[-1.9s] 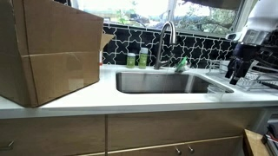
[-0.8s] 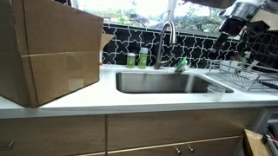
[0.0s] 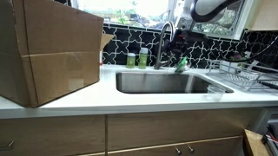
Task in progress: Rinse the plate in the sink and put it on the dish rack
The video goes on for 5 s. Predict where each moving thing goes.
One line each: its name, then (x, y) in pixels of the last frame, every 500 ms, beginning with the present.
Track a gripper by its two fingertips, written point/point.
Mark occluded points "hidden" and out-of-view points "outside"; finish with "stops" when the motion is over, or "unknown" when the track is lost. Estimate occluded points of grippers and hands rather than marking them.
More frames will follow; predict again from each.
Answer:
gripper: (177, 59)/(165, 59) (176, 58)/(165, 58) (172, 58)/(160, 59) (165, 65)/(152, 71) (161, 69)/(149, 77) (163, 70)/(151, 79) (158, 77)/(148, 85) (153, 85)/(143, 92) (149, 90)/(139, 97) (146, 95)/(136, 102) (143, 99)/(133, 106)

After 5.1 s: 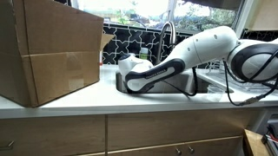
gripper: (142, 100)/(132, 107) (139, 101)/(129, 108) (139, 102)/(130, 109) (143, 103)/(133, 110) (144, 103)/(135, 110) (146, 103)/(137, 111) (147, 104)/(139, 111) (147, 105)/(142, 110) (146, 105)/(144, 107) (147, 103)/(146, 106) (149, 101)/(148, 103)

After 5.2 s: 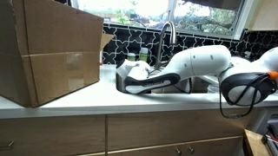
cream plate: hidden hidden hidden hidden hidden hidden (175, 93) (178, 89) (181, 84) (183, 80) (185, 78)
gripper: (150, 100)/(149, 101) (152, 98)/(151, 99) (153, 96)/(152, 97) (157, 92)/(157, 93) (158, 91)/(158, 92) (161, 87)/(160, 88) (162, 86)/(162, 87) (166, 80)/(166, 81) (167, 75)/(167, 76) (171, 73)/(171, 74) (172, 73)/(172, 74)

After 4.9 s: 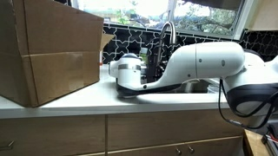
cream plate: (185, 78) (182, 79) (179, 78) stops
gripper: (173, 73)/(172, 74) (170, 72)/(170, 73) (164, 73)/(164, 74) (160, 73)/(160, 74) (160, 73)/(160, 74) (162, 73)/(161, 74) (163, 73)/(162, 74) (163, 73)/(163, 74) (163, 73)/(163, 74) (163, 74)/(162, 75) (163, 76)/(162, 77)

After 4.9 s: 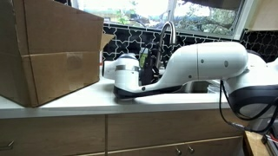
cream plate: (177, 78) (179, 76) hidden hidden hidden hidden hidden hidden hidden (232, 54) (231, 54)
gripper: (162, 76)/(162, 77) (165, 74)/(165, 75) (171, 68)/(171, 69) (176, 64)/(176, 65) (182, 65)/(183, 66) (184, 65)/(184, 66) (187, 59)/(188, 60) (196, 58)/(196, 59) (207, 53)/(207, 54) (215, 51)/(215, 53) (215, 52)/(215, 53)

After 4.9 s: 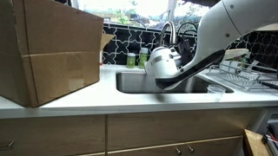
cream plate: (231, 54) (231, 55) (240, 54) (248, 57) (252, 60) (252, 63) (253, 66) (252, 68) stops
gripper: (215, 52)/(215, 53) (215, 53)/(215, 54) (224, 52)/(225, 53) (234, 54)/(234, 55) (239, 56)/(239, 57) (239, 58)/(239, 59) (242, 61)/(242, 62) (243, 65)/(243, 66) (243, 67)/(243, 68) (247, 61)/(242, 68) (249, 54)/(241, 67)

